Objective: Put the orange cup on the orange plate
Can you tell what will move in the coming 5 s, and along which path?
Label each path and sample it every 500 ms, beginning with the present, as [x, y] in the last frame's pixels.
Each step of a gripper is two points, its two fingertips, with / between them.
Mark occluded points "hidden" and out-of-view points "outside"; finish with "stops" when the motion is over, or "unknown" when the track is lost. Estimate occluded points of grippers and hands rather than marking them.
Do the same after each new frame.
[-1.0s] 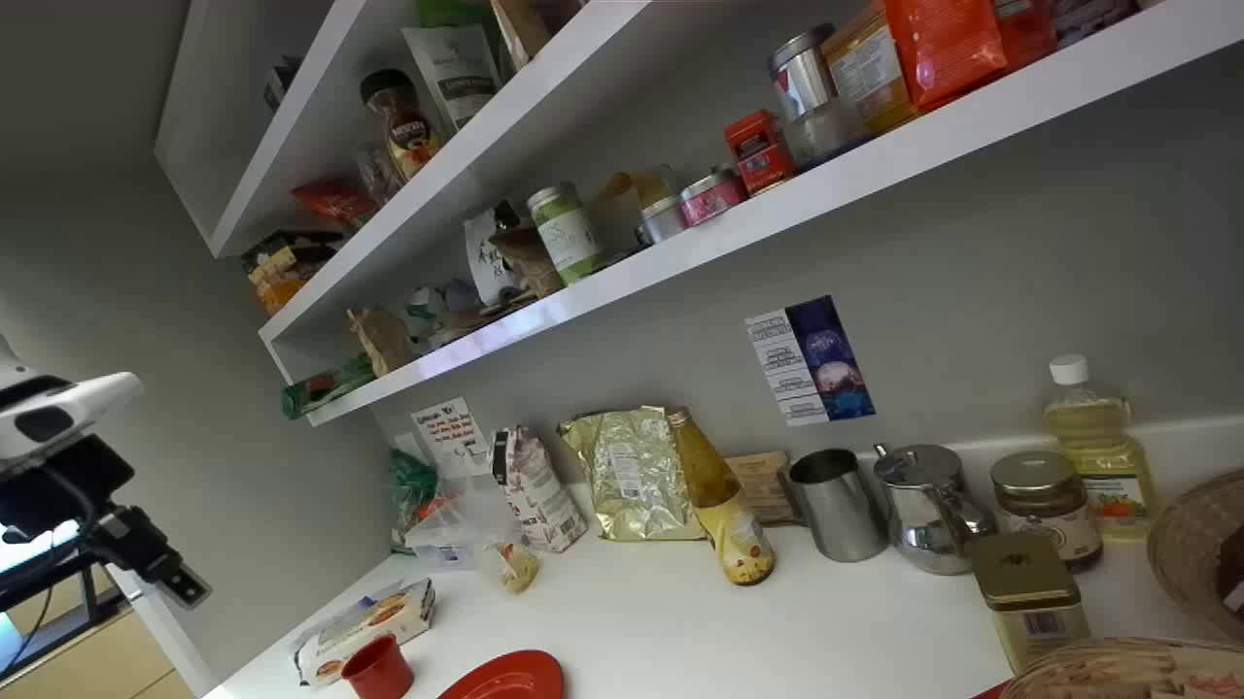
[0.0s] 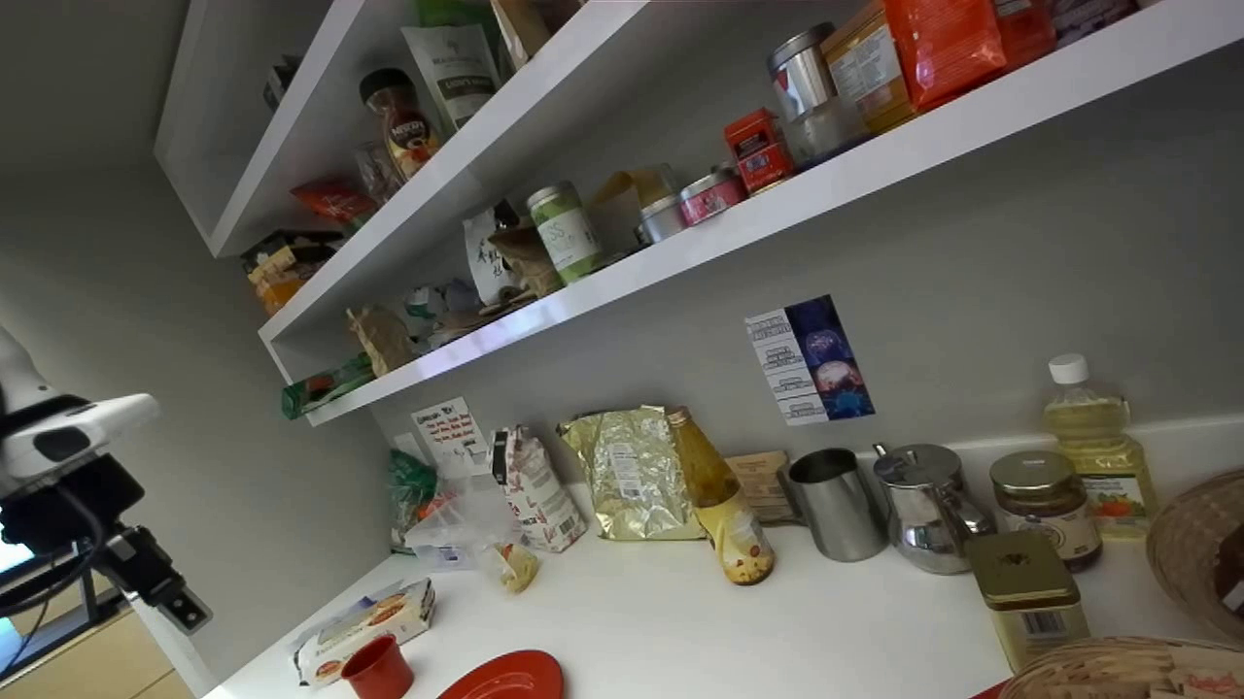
gripper: [201, 625]/[185, 610] [253, 554]/[230, 558] [295, 532]/[269, 532] [334, 540]/[313, 538] [368, 572]/[349, 570] [383, 603]/[364, 601] [390, 633]/[372, 629] [388, 654]/[371, 648] [389, 683]/[373, 678] [392, 690]/[386, 688] [396, 678]/[395, 677]

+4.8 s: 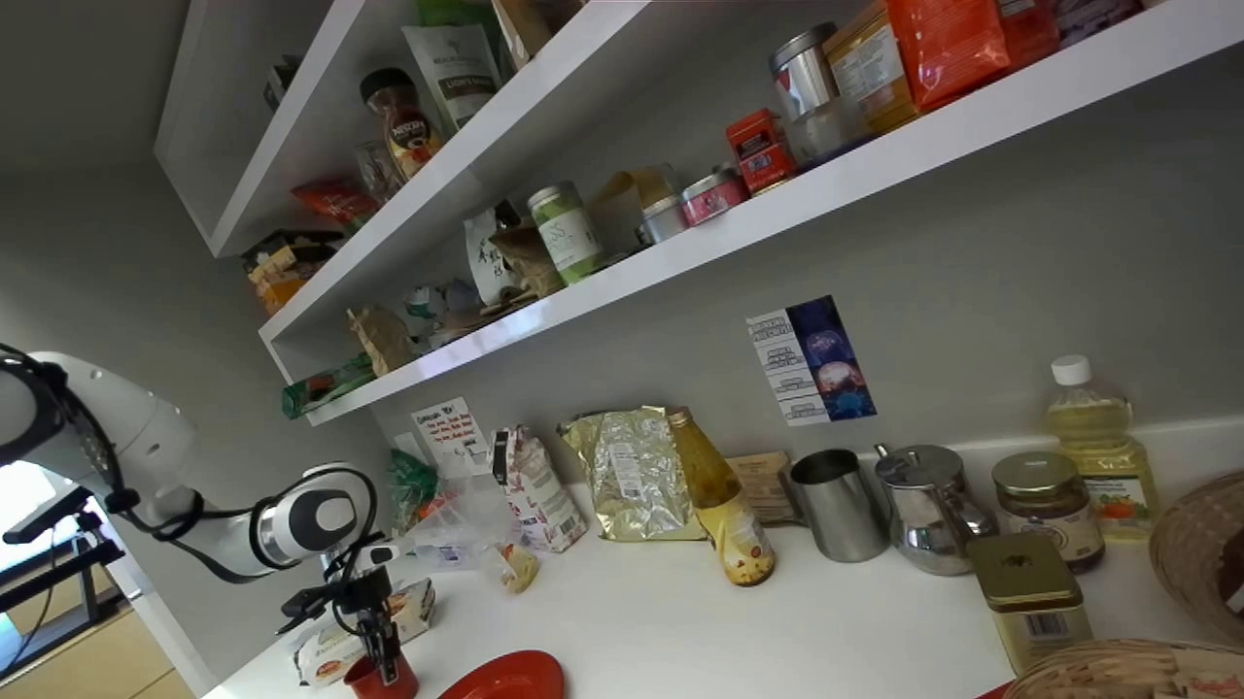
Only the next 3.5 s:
orange cup: [381, 680] [399, 663] [418, 647] [433, 650] [433, 675] [430, 689] [435, 692] [440, 696]
gripper: [392, 686]/[391, 686] [404, 644]/[403, 644] [426, 629]/[425, 628] [443, 665]/[443, 663] [444, 696]/[444, 694] outside outside outside

